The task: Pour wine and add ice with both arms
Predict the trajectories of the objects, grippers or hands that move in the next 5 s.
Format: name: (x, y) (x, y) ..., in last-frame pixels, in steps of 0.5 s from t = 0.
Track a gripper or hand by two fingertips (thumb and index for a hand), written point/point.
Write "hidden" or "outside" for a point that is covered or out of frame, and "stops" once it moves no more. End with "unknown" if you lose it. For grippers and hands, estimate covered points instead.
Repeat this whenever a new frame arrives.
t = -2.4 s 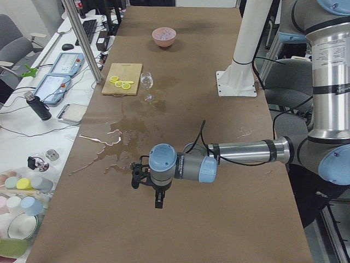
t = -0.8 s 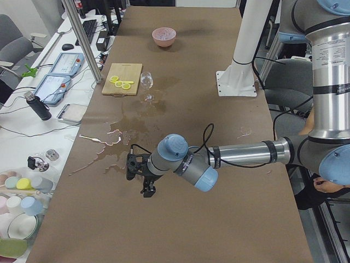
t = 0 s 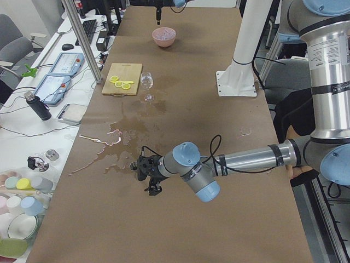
hand on the left: outside outside (285, 146)/(282, 148) outside outside outside outside outside outside outside (296, 130)/(297, 134)
hand on the right: (290, 169)/(290, 177) outside outside outside outside (318, 119)/(320, 125) (320, 110)/(326, 119) (316, 115)/(320, 123) (310, 127)/(307, 131) (305, 129)/(303, 134) (300, 131)/(300, 137)
robot's left gripper: (147, 190)/(146, 170) (153, 188)/(152, 169) (149, 181)/(148, 163) (146, 175)/(146, 158) (144, 180)/(144, 164) (144, 181)/(144, 165) (143, 177)/(143, 162) (140, 179)/(141, 164) (139, 179)/(139, 164) stops
robot's right gripper: (159, 26)/(160, 21) (159, 31)/(159, 29) (158, 38)/(158, 34) (160, 38)/(161, 35) (165, 40)/(165, 37) stops

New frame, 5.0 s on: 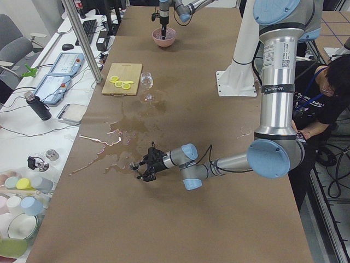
steel jigger: (136, 170) (136, 170) (136, 170) (136, 170) (136, 170) (136, 170) (134, 168) (130, 166) (127, 156) (125, 143) (120, 123)
clear ice cube: (164, 37) (164, 37) (160, 31) (158, 24) (157, 20) (157, 20) (157, 20) (157, 20) (156, 19) (154, 19) (153, 18)
hand on the left: (296, 130)/(297, 134) outside (296, 122)/(300, 129) outside outside outside outside (298, 159)/(297, 164) outside outside (293, 152)/(293, 157)
hand on the right: (300, 131)/(300, 137) (301, 131)/(304, 137) (304, 126)/(303, 131) (303, 136)/(301, 140) (302, 146)/(300, 151) (303, 153)/(301, 159) (304, 157)/(302, 163) (304, 158)/(304, 164) (304, 157)/(303, 163) (303, 156)/(302, 162) (302, 155)/(300, 161)
robot's left gripper: (138, 178)/(138, 166) (138, 177)/(139, 166) (138, 178)/(139, 166) (137, 177)/(137, 167) (135, 176)/(136, 167) (134, 177)/(134, 168) (132, 173)/(132, 169) (129, 171)/(129, 167) (126, 161)/(126, 157) (124, 148)/(124, 144) (118, 127)/(118, 124)
robot's right gripper: (164, 40)/(165, 37) (164, 39)/(164, 38) (161, 33)/(161, 32) (158, 24)/(159, 23) (158, 21)/(159, 19) (158, 21)/(158, 19) (158, 20)/(158, 19) (158, 20)/(158, 19) (157, 20)/(158, 19) (154, 19)/(155, 18) (153, 19)/(154, 18)

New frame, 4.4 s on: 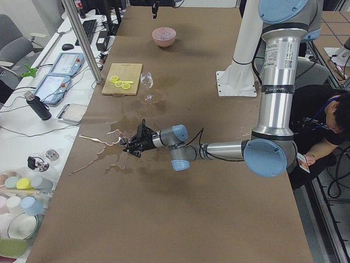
steel jigger: (125, 146) (121, 126) (121, 109) (124, 94) (129, 89) (134, 88) (139, 87) (141, 83) (142, 81) stops
clear ice cube: (154, 19) (153, 18) (152, 17) (152, 16) (152, 16) (152, 16) (151, 15) (151, 14) (151, 13) (150, 12) (149, 11)
robot's left gripper: (124, 150)/(125, 147) (119, 130)/(119, 127) (113, 115)/(113, 112) (118, 98)/(118, 95) (127, 91)/(129, 89) (130, 90)/(131, 89) (136, 90)/(137, 89) (137, 85)/(139, 84) (138, 84)/(140, 83) (137, 81)/(139, 81) (136, 81)/(137, 82)
robot's right gripper: (155, 19)/(155, 18) (153, 19)/(154, 18) (153, 18)/(153, 16) (152, 17)/(153, 16) (152, 17)/(153, 15) (152, 17)/(153, 16) (152, 16)/(152, 15) (152, 15)/(152, 13) (151, 14)/(152, 13) (149, 12)/(150, 11) (148, 12)/(149, 10)

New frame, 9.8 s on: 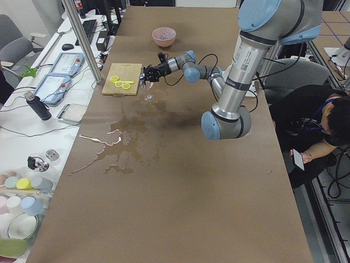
steel jigger: (143, 77) (143, 76) (143, 75) (142, 76) (139, 80) (136, 84) (126, 105) (116, 126) (114, 141) (115, 155) (117, 167)
clear ice cube: (146, 7) (146, 7) (145, 7) (145, 7) (145, 9) (145, 11) (145, 23) (146, 34) (146, 44) (146, 53) (145, 61)
robot's left gripper: (139, 79)/(141, 81) (139, 79)/(140, 81) (139, 76)/(140, 79) (139, 74)/(140, 76) (138, 74)/(140, 75) (132, 86)/(133, 87) (124, 102)/(125, 101) (112, 128)/(114, 126) (112, 159)/(114, 156) (117, 170)/(118, 166) (117, 175)/(118, 171)
robot's right gripper: (147, 7)/(148, 6) (146, 7)/(148, 6) (146, 7)/(148, 6) (146, 7)/(148, 6) (146, 7)/(147, 6) (145, 12)/(146, 11) (144, 25)/(146, 24) (146, 36)/(147, 34) (144, 44)/(146, 43) (145, 54)/(146, 53) (146, 63)/(148, 61)

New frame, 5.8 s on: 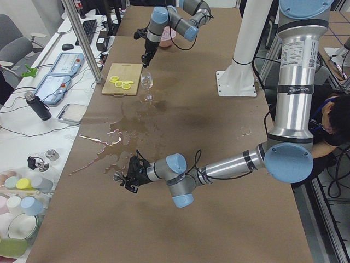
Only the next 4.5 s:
steel jigger: (120, 178) (123, 174) (126, 170) (129, 166) (131, 165) (132, 164) stops
clear ice cube: (144, 67) (144, 70) (144, 73) (144, 76) (145, 80) (147, 84) stops
robot's left gripper: (121, 185)/(122, 181) (124, 178)/(125, 175) (128, 175)/(129, 172) (130, 173)/(131, 169) (131, 171)/(132, 167) (133, 170)/(134, 167) stops
robot's right gripper: (146, 69)/(147, 67) (143, 74)/(145, 72) (145, 76)/(147, 75) (145, 77)/(147, 76) (141, 76)/(147, 71) (132, 60)/(139, 54) (128, 39)/(133, 34) (128, 23)/(131, 19) (133, 11)/(135, 7) (138, 4)/(140, 0)

